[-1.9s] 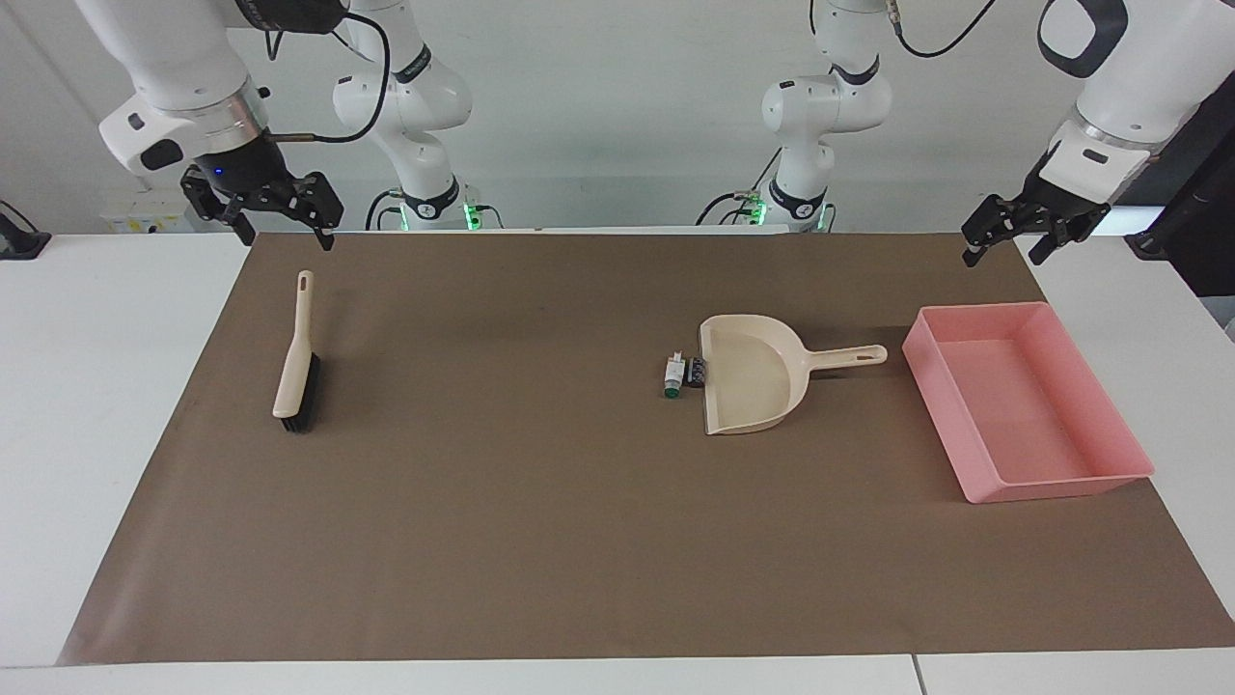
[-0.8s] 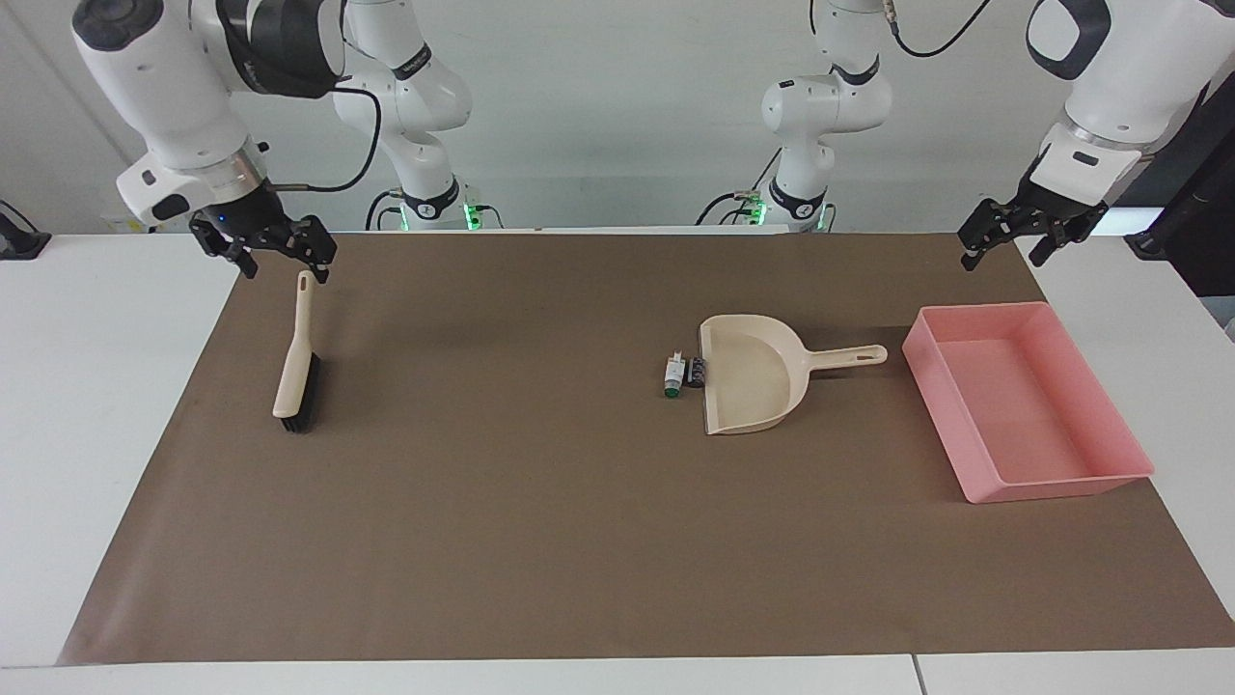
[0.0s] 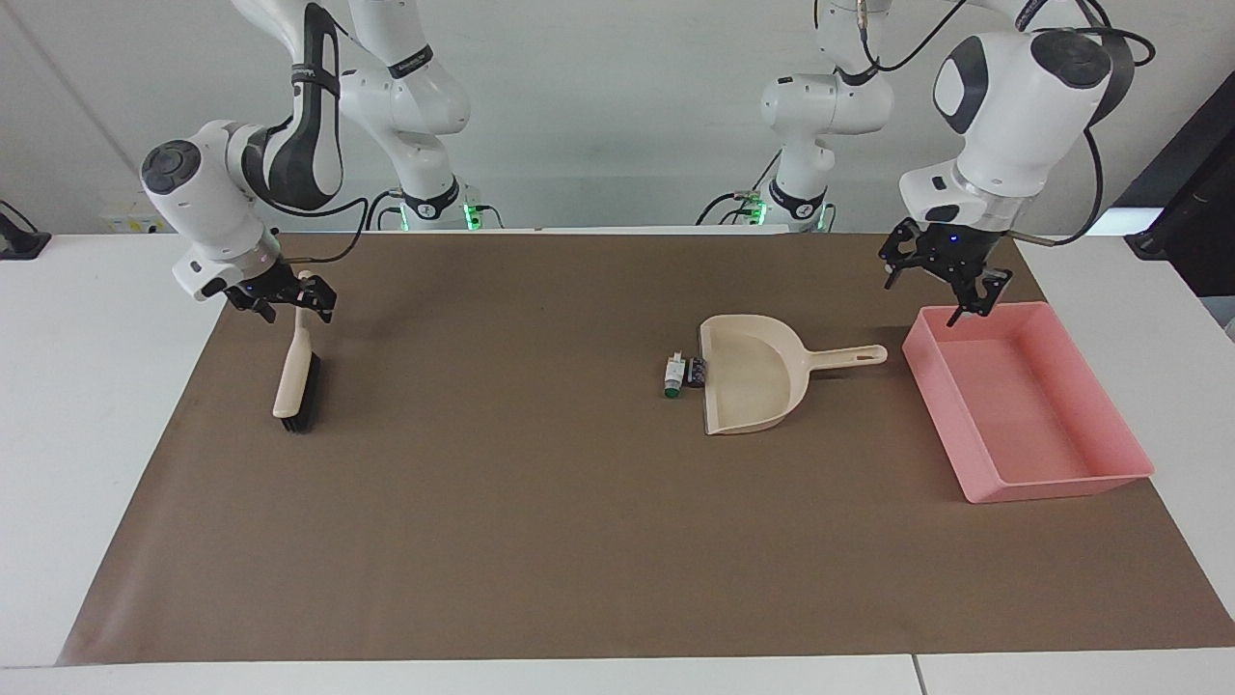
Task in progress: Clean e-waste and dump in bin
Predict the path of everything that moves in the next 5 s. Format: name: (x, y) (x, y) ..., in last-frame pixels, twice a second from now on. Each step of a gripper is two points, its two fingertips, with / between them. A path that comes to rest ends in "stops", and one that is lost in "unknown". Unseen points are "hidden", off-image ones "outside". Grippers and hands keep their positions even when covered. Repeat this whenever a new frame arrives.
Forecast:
beige hand brush with black bristles: (297, 361) (297, 361) (297, 361) (299, 360) (322, 359) (404, 353) (505, 341) (586, 331) (653, 334) (722, 326) (748, 319)
grey push-button switch with green cap: (673, 375) (673, 375) (673, 375) (673, 375) (673, 375) (673, 375) (673, 375) (673, 375) (685, 373) (750, 366) (773, 361)
small black electronic component: (695, 373) (695, 373) (695, 373) (695, 373) (695, 373) (695, 377) (691, 380) (689, 380) (700, 381) (766, 388) (794, 394)
robot's left gripper: (894, 287)/(952, 321) (834, 303)/(870, 344) (825, 322)/(848, 361) (820, 339)/(839, 377) (823, 349)/(836, 375) (826, 357)/(833, 370) (830, 358)/(838, 371) (849, 359)/(855, 373) stops
robot's right gripper: (274, 319)/(326, 319) (280, 320)/(329, 322) (287, 324)/(325, 326) (306, 324)/(319, 324) (316, 316)/(330, 315) (403, 312)/(419, 312) (504, 299)/(518, 300) (578, 290)/(592, 291) (639, 300)/(652, 300) (712, 290)/(725, 288) (739, 282)/(752, 278)

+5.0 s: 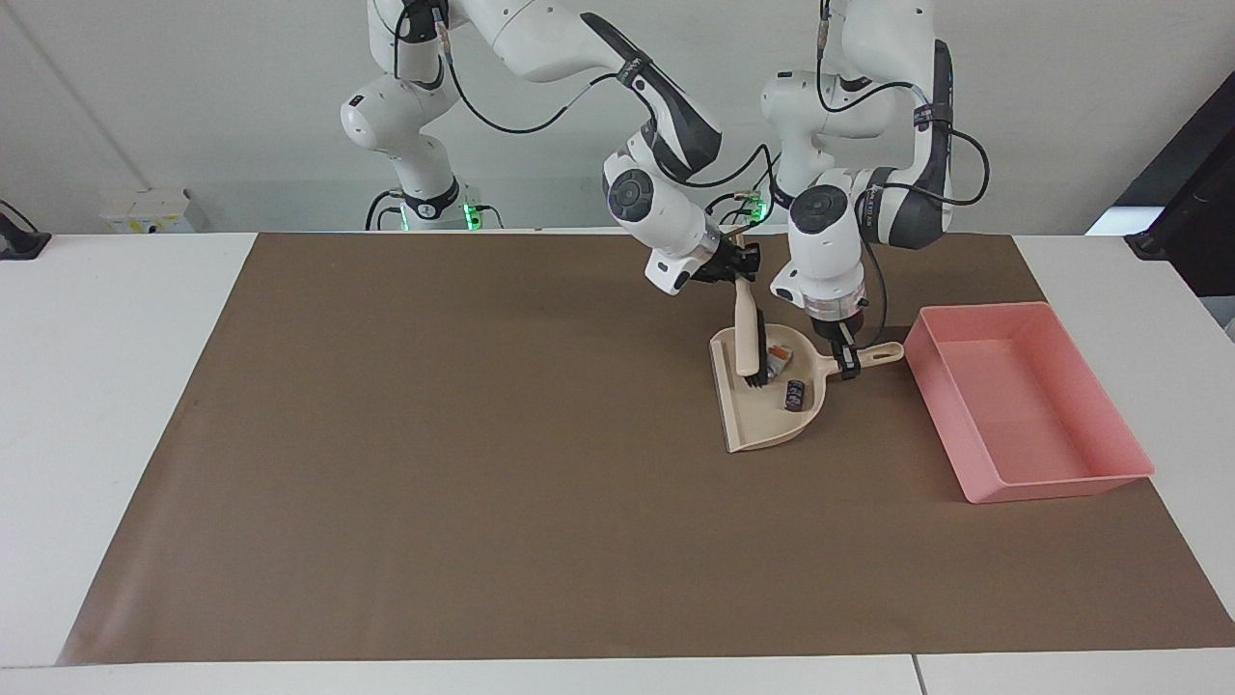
beige hand brush with black bristles: (749, 319) (735, 306) (626, 315) (494, 342) (390, 354) (313, 364) (296, 368) stops
beige dustpan: (778, 382) (778, 382) (786, 384) (807, 376) (866, 366) (953, 347) (1022, 336) (1076, 339) (1112, 343) (1132, 341) (1158, 324)
grey push-button switch with green cap: (774, 361) (770, 361) (778, 363) (796, 355) (851, 343) (935, 325) (1000, 315) (1053, 317) (1087, 320) (1025, 361) (981, 384)
small black electronic component: (795, 394) (769, 390) (772, 392) (786, 383) (846, 372) (970, 366) (1052, 357) (1100, 353) (1018, 376) hidden hidden
robot's left gripper: (844, 361)/(848, 375) (843, 361)/(848, 375) (848, 362)/(853, 377) (875, 361)/(880, 377) (932, 351)/(941, 367) (1033, 328)/(1044, 345) (1101, 313)/(1115, 329) (1157, 307)/(1173, 321) (1208, 301)/(1221, 318) (1233, 298)/outside outside
robot's right gripper: (739, 282)/(752, 278) (729, 269)/(742, 266) (624, 264)/(638, 263) (485, 296)/(500, 296) (392, 309)/(407, 309) (307, 325)/(322, 325) (297, 328)/(311, 328) (299, 329)/(318, 328) (278, 338)/(334, 333) (256, 317)/(325, 318) (236, 247)/(306, 259)

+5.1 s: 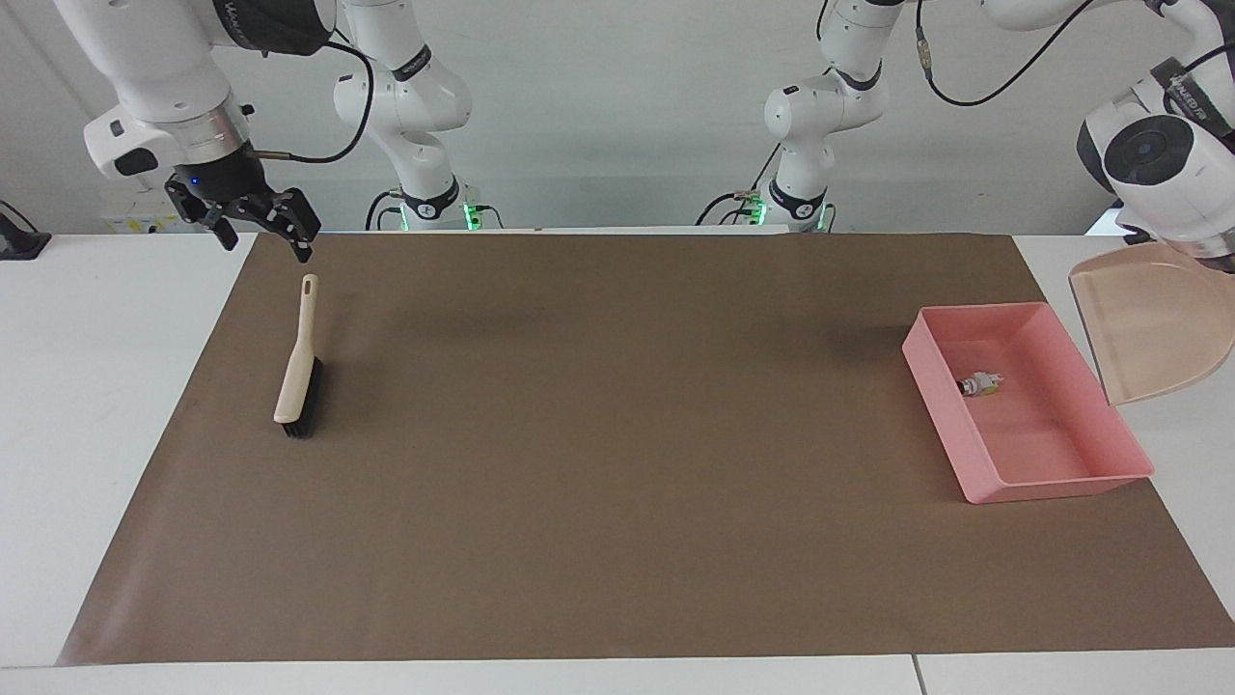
beige dustpan: (1164, 320) (1170, 303) (1045, 312) (901, 329) (801, 348) (764, 358) stops
robot's left gripper: outside outside (1153, 275)/(1161, 294) (978, 307)/(982, 325) (847, 337)/(850, 353) (821, 349)/(824, 364) (830, 342)/(840, 365) (867, 308)/(913, 333) (924, 296)/(984, 301) (999, 281)/(1065, 280) (1004, 273)/(1066, 266)

